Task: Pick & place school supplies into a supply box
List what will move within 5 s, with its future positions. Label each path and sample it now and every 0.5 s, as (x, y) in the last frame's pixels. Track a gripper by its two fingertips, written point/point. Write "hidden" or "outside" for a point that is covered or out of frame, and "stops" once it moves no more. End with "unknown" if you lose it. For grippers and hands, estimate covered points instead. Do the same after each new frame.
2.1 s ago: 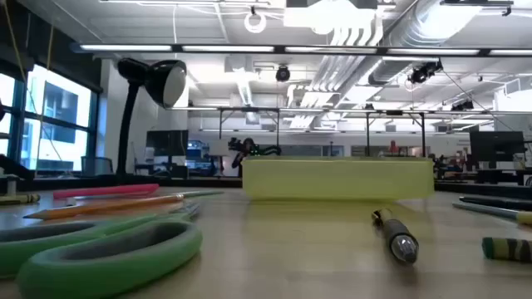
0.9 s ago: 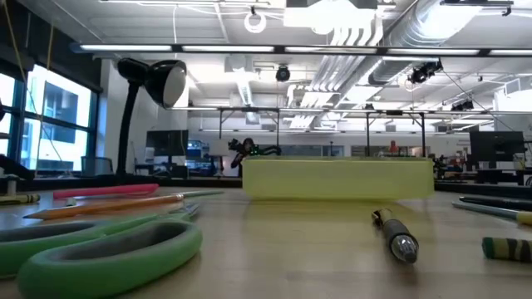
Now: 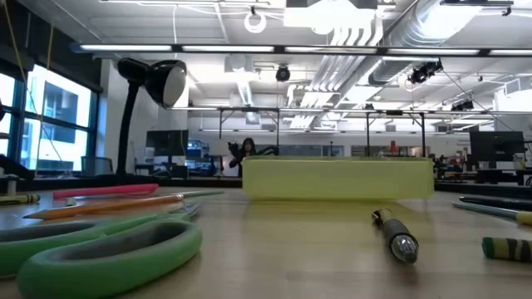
robot's left gripper: outside outside outside outside outside outside outside outside (178, 29)/(179, 18) (184, 49)/(186, 40) (175, 64)/(178, 57)
robot's right gripper: outside outside outside outside outside outside outside outside outside (365, 6)/(364, 8) (387, 56)/(386, 60)

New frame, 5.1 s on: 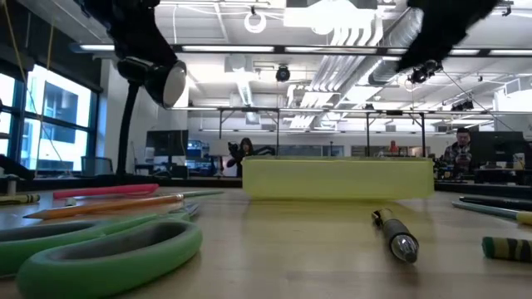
black pen: (504, 203) (504, 203) (504, 203) (503, 201) (502, 196) (500, 191) (385, 103) (348, 136) hidden hidden hidden
translucent yellow supply box: (338, 179) (338, 179) (338, 179) (338, 179) (338, 179) (338, 179) (338, 179) (338, 179) (345, 180) (349, 179) (349, 179)
robot's left gripper: (174, 67)/(178, 60) (173, 68)/(178, 62) (173, 68)/(178, 62) (173, 68)/(178, 62) (172, 69)/(177, 63) (172, 69)/(177, 63) (176, 64)/(182, 58) (179, 61)/(185, 54) (179, 61)/(185, 54) (178, 61)/(184, 54) (167, 99)/(174, 90)
robot's right gripper: (399, 69)/(398, 73) (494, 141)/(496, 145) (489, 175)/(494, 175) (490, 199)/(495, 197) (496, 213)/(499, 210) (484, 188)/(484, 188) (357, 86)/(357, 86) (328, 131)/(328, 131) (338, 175)/(337, 175) (338, 175)/(335, 173) (322, 126)/(320, 127)

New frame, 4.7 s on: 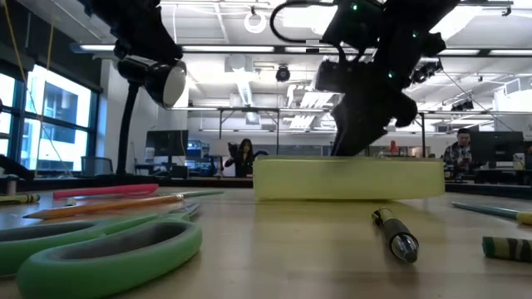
pink pen: (106, 191) (106, 191) (106, 191) (106, 191) (112, 190) (187, 112) (259, 97) (301, 155) (326, 190) stops
robot's left gripper: (177, 64)/(183, 56) (165, 128)/(174, 123) (123, 158)/(129, 157) (116, 182)/(122, 183) (118, 195)/(122, 195) (205, 114)/(206, 113) (289, 91)/(290, 90) (346, 149)/(348, 148) (334, 184)/(338, 184) (306, 127)/(308, 125) (203, 70)/(205, 70)
robot's right gripper: (333, 164)/(330, 163) (317, 100)/(316, 103) (318, 89)/(317, 93) (318, 89)/(317, 92) (318, 89)/(317, 92) (320, 91)/(319, 94) (353, 74)/(354, 76) (380, 56)/(381, 60) (379, 59)/(380, 63) stops

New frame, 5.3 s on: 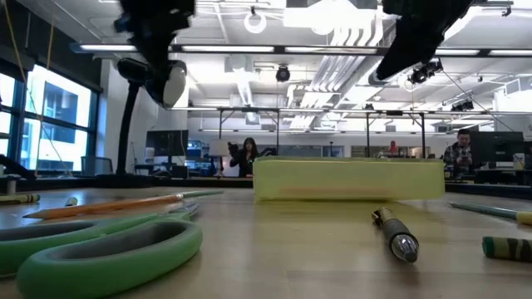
green pencil: (190, 194) (190, 194) (190, 194) (190, 194) (190, 194) (190, 194) (190, 194) (190, 194) (190, 194) (195, 194) (227, 176)
orange pencil: (105, 207) (105, 207) (110, 207) (121, 208) stops
robot's left gripper: (166, 83)/(169, 84) (162, 168)/(165, 167) (159, 176)/(161, 177) (155, 180)/(157, 180) (169, 166)/(170, 168) (170, 172)/(172, 173) (169, 167)/(184, 166) (163, 207)/(177, 208) (157, 212)/(172, 214) (159, 212)/(174, 213) (172, 202)/(174, 202)
robot's right gripper: (377, 76)/(378, 79) (371, 88)/(372, 90) (364, 86)/(366, 88) (363, 85)/(364, 87) stops

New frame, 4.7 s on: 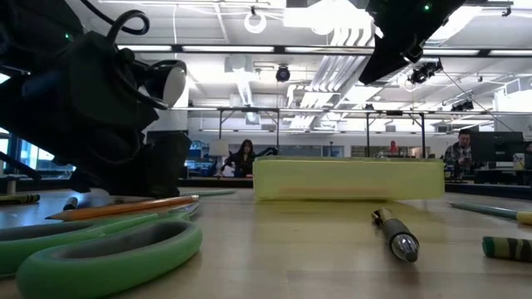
green pencil: (198, 194) (246, 164) (295, 134) (313, 135) hidden hidden hidden hidden hidden hidden hidden
robot's left gripper: (165, 211)/(169, 212) (182, 178)/(184, 178) (216, 133)/(218, 133) (289, 127)/(290, 126) (291, 163)/(296, 163) (302, 143)/(309, 143) (284, 106)/(288, 113) (225, 86)/(227, 94) stops
robot's right gripper: (360, 83)/(363, 83) (360, 83)/(363, 83) (359, 82)/(362, 83) (359, 82)/(362, 82) (359, 82)/(362, 82) (359, 84)/(362, 86) (416, 115)/(417, 119) outside outside outside outside

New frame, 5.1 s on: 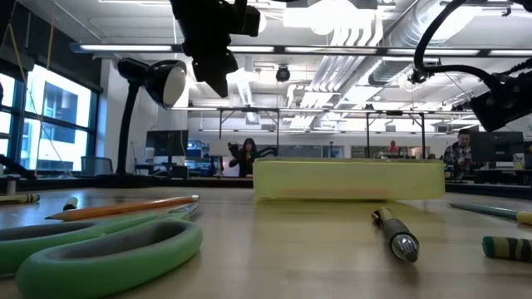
pink pen: (327, 192) (327, 192) (333, 194) (343, 196) (352, 199) hidden hidden hidden hidden hidden hidden
translucent yellow supply box: (349, 179) (349, 179) (353, 181) (360, 184) (367, 188) (367, 184) stops
yellow-handled scissors: (507, 213) (507, 213) (508, 213) (511, 213) (513, 213) (516, 213) (518, 213) stops
robot's left gripper: (223, 88)/(226, 96) (223, 88)/(225, 96) (223, 88)/(225, 96) (212, 80)/(213, 88) (204, 73)/(206, 80) (204, 74)/(206, 81) (203, 74)/(206, 81) (203, 77)/(206, 83) stops
robot's right gripper: outside outside (424, 77)/(424, 77) (332, 83)/(332, 83) (340, 144)/(340, 145) (336, 144)/(333, 144) (349, 92)/(346, 99) (501, 143)/(501, 151) outside (521, 212)/outside outside

